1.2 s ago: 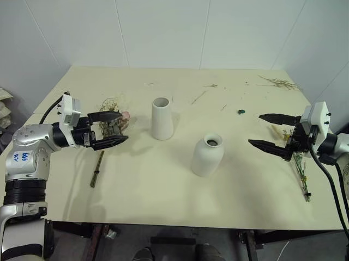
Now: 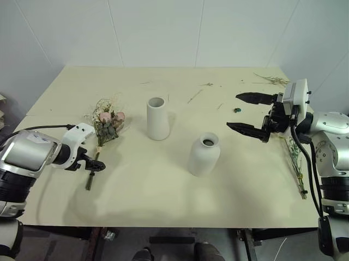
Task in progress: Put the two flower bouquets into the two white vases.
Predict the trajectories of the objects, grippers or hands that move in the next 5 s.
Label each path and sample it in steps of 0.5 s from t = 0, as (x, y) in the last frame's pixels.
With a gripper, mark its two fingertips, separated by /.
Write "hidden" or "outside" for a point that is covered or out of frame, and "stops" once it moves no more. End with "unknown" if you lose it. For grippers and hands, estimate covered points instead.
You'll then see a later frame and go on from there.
pink rose bouquet: (107, 134) (109, 125) (114, 105) (116, 59) (133, 39) (140, 29) (144, 41) (150, 56) (152, 61) stops
left gripper: (103, 168)/(106, 165) (105, 159)/(108, 155) (108, 138)/(110, 136) (122, 99)/(124, 100) (147, 77)/(150, 78) (156, 65)/(159, 67) (159, 73)/(162, 75) (154, 87)/(160, 95) (133, 99)/(141, 119) (130, 102)/(135, 126) (127, 106)/(129, 132)
right gripper: (236, 96)/(226, 123) (235, 97)/(226, 125) (237, 98)/(228, 127) (243, 98)/(232, 126) (250, 98)/(236, 125) (254, 99)/(239, 126) (258, 99)/(241, 125) (263, 97)/(244, 123) (280, 105)/(261, 123) (283, 135)/(271, 144) (285, 165)/(281, 164)

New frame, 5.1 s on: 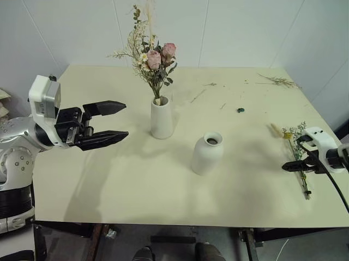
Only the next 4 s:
green and yellow dried bouquet: (296, 156) (296, 157) (289, 156) (269, 83) (254, 51) (245, 59) (234, 83) (216, 111) (215, 113)
left gripper: (127, 106)/(129, 133) (128, 103)/(131, 132) (131, 101)/(134, 130) (132, 100)/(134, 127) (138, 101)/(140, 125) (146, 101)/(149, 125) (147, 98)/(150, 122) (137, 102)/(141, 126) (119, 114)/(123, 137)
right gripper: (286, 169)/(282, 167) (291, 171)/(288, 169) (293, 169)/(291, 168) (264, 107)/(261, 108) (239, 82)/(237, 84) (227, 92)/(224, 94) (222, 105)/(218, 111) (233, 115)/(224, 129) (269, 116)/(257, 137)

